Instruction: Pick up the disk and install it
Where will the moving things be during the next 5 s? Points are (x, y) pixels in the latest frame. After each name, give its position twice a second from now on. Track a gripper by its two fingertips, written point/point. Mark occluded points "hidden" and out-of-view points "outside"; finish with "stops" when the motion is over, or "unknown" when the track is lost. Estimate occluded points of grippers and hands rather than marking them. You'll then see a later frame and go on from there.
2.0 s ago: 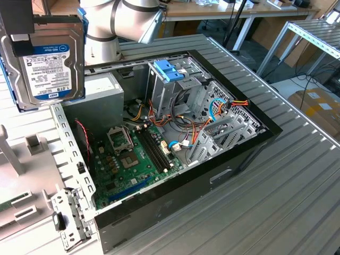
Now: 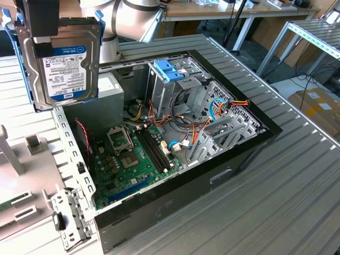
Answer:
hard disk in blue caddy: (59, 65) (64, 65) (69, 66) (74, 66) (79, 67) (85, 68) (91, 70) (97, 71) (102, 72) (108, 74) (114, 75)
gripper: (43, 47)/(49, 59) (47, 47)/(54, 59) (52, 48)/(59, 60) (56, 48)/(63, 60) (61, 49)/(68, 61) (70, 49)/(77, 61) (77, 50)/(85, 62) (82, 52)/(90, 64) (87, 55)/(96, 67) (92, 56)/(101, 69) (99, 59)/(108, 71)

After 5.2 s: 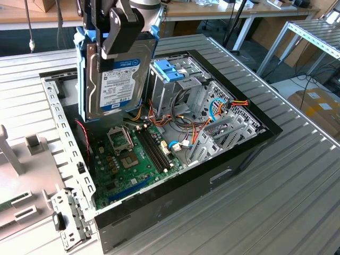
hard disk in blue caddy: (116, 76) (122, 78) (128, 79) (132, 80) (137, 82) (141, 83) (147, 85) (154, 85) (162, 86) (170, 87) (177, 88)
gripper: (101, 59)/(110, 72) (106, 61)/(115, 73) (113, 62)/(122, 74) (117, 63)/(127, 76) (123, 65)/(132, 77) (128, 67)/(138, 79) (134, 68)/(144, 80) (142, 69)/(152, 81) (149, 70)/(159, 82) (156, 71)/(167, 83) (168, 72)/(178, 84)

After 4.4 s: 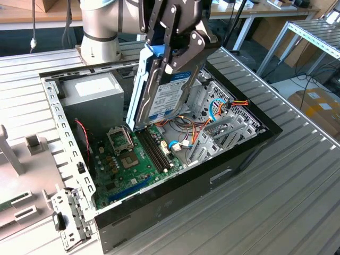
hard disk in blue caddy: (168, 87) (176, 88) (184, 89) (191, 89) (199, 90) (209, 91) (216, 92) (222, 93) (228, 94) (233, 95) (240, 96)
gripper: (155, 71)/(165, 83) (166, 72)/(176, 84) (173, 72)/(184, 84) (182, 73)/(193, 85) (189, 74)/(200, 85) (203, 75)/(214, 87) (209, 76)/(220, 87) (216, 77)/(228, 88) (223, 78)/(234, 90) (231, 79)/(242, 90) (237, 80)/(249, 91)

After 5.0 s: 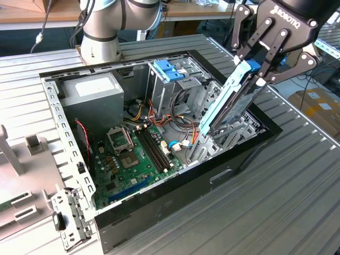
hard disk in blue caddy: (240, 96) (245, 95) (251, 94) (255, 93) (260, 91) (265, 90) (270, 89) stops
gripper: (237, 80)/(249, 91) (245, 80)/(256, 91) (251, 79)/(263, 89) (260, 77)/(271, 87) (265, 75)/(276, 86) (270, 74)/(281, 84) stops

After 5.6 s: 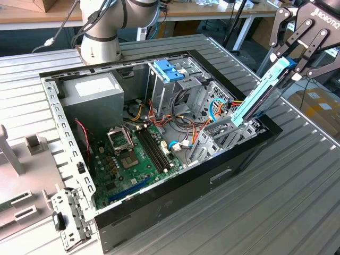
hard disk in blue caddy: (267, 90) (266, 91) (264, 91) (261, 92) (259, 93) (256, 93) (254, 92) (251, 93) (248, 93) (245, 93) (242, 95)
gripper: (271, 74)/(282, 84) (269, 75)/(280, 85) (267, 76)/(278, 86) (264, 77)/(276, 87) (262, 78)/(273, 88) (259, 79)/(270, 89) (255, 78)/(267, 88) (252, 78)/(263, 88) (250, 79)/(260, 89) (246, 79)/(256, 89) (243, 82)/(253, 92)

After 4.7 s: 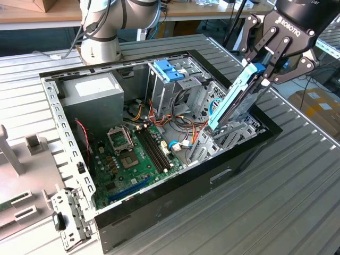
hard disk in blue caddy: (243, 94) (242, 96) (240, 98) (239, 100) (237, 102) (236, 103) (235, 104) stops
gripper: (244, 80)/(254, 90) (242, 83)/(252, 93) (241, 85)/(251, 95) (240, 87)/(249, 97) (238, 89)/(248, 99) (238, 90)/(247, 100) (237, 91)/(246, 101) (237, 92)/(246, 102) (236, 91)/(246, 102) (235, 90)/(248, 103) (238, 85)/(251, 98)

